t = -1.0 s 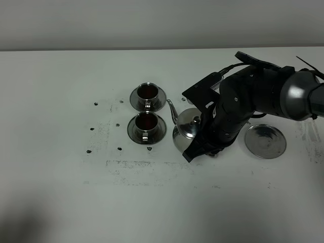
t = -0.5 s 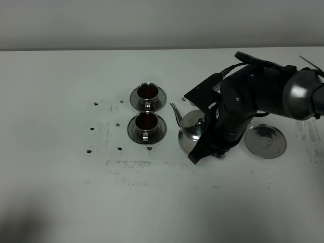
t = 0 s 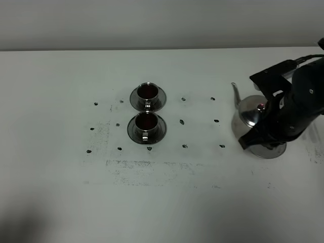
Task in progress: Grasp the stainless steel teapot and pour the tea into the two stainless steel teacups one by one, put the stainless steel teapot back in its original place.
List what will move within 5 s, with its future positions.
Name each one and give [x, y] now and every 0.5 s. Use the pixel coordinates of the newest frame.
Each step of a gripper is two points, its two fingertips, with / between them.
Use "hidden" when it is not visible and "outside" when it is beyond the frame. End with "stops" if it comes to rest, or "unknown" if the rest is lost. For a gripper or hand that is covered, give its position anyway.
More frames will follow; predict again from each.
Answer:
stainless steel teapot: [252, 119] [269, 119] [270, 127] [270, 129] stops
black robot gripper: [269, 143]/[275, 140] [281, 144]/[287, 141] [280, 149]/[286, 146] [279, 151]/[285, 148] [276, 152]/[284, 149] [272, 150]/[285, 147] outside outside outside outside outside

